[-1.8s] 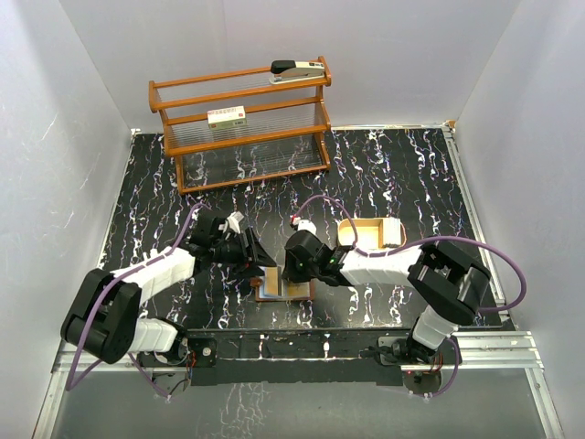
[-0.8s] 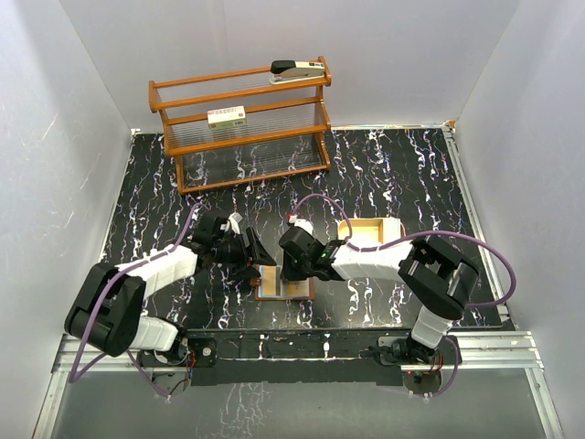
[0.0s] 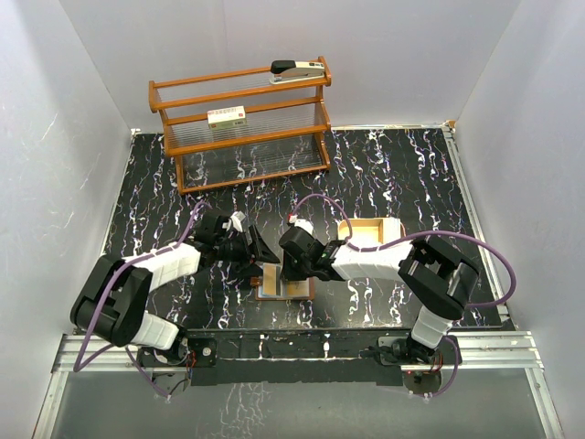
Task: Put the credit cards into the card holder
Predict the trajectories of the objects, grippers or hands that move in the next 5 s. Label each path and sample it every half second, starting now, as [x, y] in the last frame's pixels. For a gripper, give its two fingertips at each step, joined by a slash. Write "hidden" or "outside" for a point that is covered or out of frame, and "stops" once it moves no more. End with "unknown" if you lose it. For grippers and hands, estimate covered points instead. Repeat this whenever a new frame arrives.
robot's left gripper: [265, 272]/[279, 261] [271, 266]/[283, 255] [275, 272]/[288, 262] [276, 275]/[290, 264] [280, 276]/[294, 266] [279, 272]/[294, 263] [260, 269]/[278, 264] [252, 279]/[271, 275] [257, 286]/[275, 281] [263, 290]/[280, 283] [264, 289]/[281, 282]
robot's right gripper: [281, 276]/[283, 276] [279, 275]/[283, 275] [281, 274]/[288, 273] [285, 275]/[290, 274] [297, 272]/[302, 272] [321, 247]/[330, 247] [366, 219]/[383, 222] [378, 223]/[397, 224] [385, 225]/[401, 226] [389, 226]/[398, 226] [391, 225]/[395, 225]

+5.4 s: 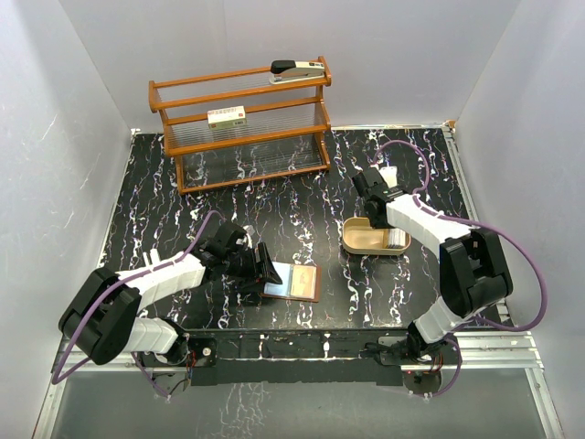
orange credit card: [386, 238] [386, 235] hidden [336, 248] [303, 270] [302, 279] stops
robot's left gripper: [264, 289]/[281, 282] [267, 289]/[284, 282] [267, 288]/[282, 282] [273, 280]/[274, 279] [269, 284]/[271, 284] [268, 287]/[270, 286] stops
robot's right gripper: [389, 225]/[392, 225] [389, 216]/[392, 216] [380, 212]/[382, 213] [334, 243]/[336, 243] [306, 260]/[308, 260] [308, 268]/[310, 269] [312, 268]/[313, 268] [311, 269]/[313, 270] [309, 270]/[311, 270] stops

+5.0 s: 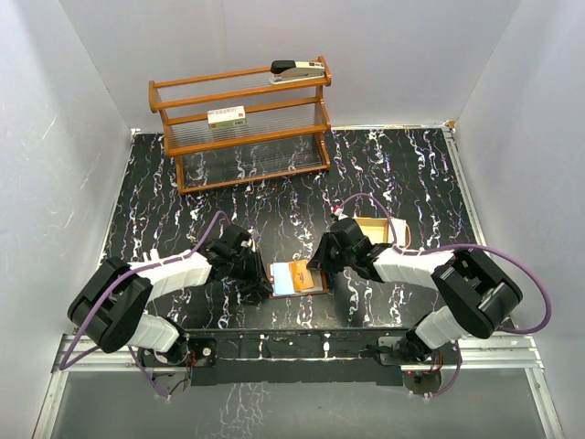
orange credit card: [302, 275] [297, 277] [292, 278] [287, 279] stops
robot's left gripper: [270, 290]/[273, 290] [271, 291]/[274, 290] [272, 291]/[275, 290] [273, 291]/[275, 290] [263, 287]/[272, 284] [258, 275]/[274, 271] [259, 272]/[276, 271] [252, 267]/[271, 267] stops
robot's right gripper: [308, 265]/[310, 266] [303, 270]/[304, 270] [301, 270]/[308, 271] [290, 279]/[296, 280] [288, 272]/[298, 272] [337, 227]/[351, 227] [380, 222]/[396, 222] [387, 227]/[403, 226] [392, 230]/[405, 229] stops

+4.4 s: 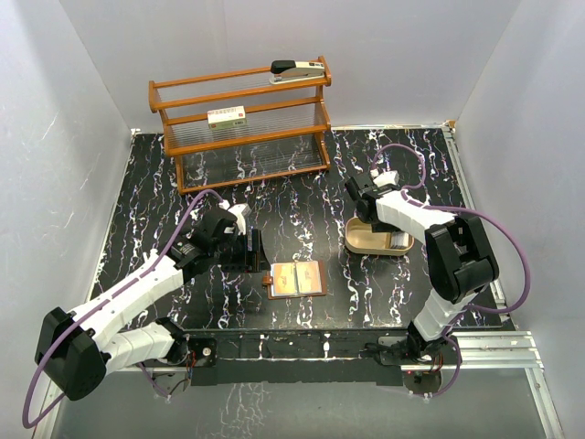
orange credit card with black stripe: [388, 239] [390, 238] [390, 237] [390, 237] [392, 236] [394, 235] [392, 229] [360, 233] [319, 242] [300, 242] [297, 243]
robot's left gripper: [250, 267]/[270, 267] [250, 268]/[269, 268] [250, 270]/[269, 270] [250, 270]/[269, 270] [249, 271]/[269, 270] [250, 271]/[269, 271] [251, 270]/[270, 269] [255, 261]/[273, 261] [270, 259]/[283, 252] [281, 248]/[289, 240] [291, 237]/[292, 236]
robot's right gripper: [393, 229]/[405, 229] [394, 228]/[406, 228] [395, 223]/[403, 222] [390, 225]/[404, 224] [396, 224]/[402, 224] [398, 222]/[400, 222] [393, 213]/[395, 213] [361, 212]/[363, 212] [317, 233]/[319, 233] [312, 232]/[313, 232] [308, 230]/[309, 231]

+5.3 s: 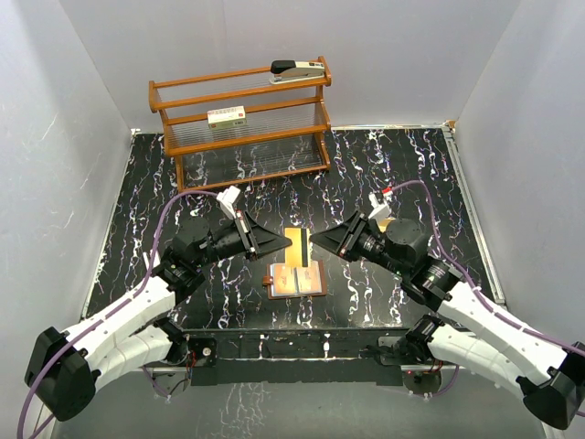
orange credit card with black stripe: [297, 247] [289, 263] [286, 273] [286, 277] [287, 278] [288, 278] [289, 279] stops
robot's left gripper: [291, 240]/[291, 239] [284, 257]/[285, 256] [282, 268]/[283, 267] [284, 268]/[284, 268] [285, 270]/[286, 269] [284, 274]/[284, 273] [285, 273]/[285, 272] [286, 269]/[287, 269] [287, 269]/[287, 268] stops
robot's right gripper: [311, 236]/[314, 237] [326, 252]/[334, 255] [320, 266]/[331, 267] [319, 272]/[327, 272] [319, 276]/[325, 276] stops

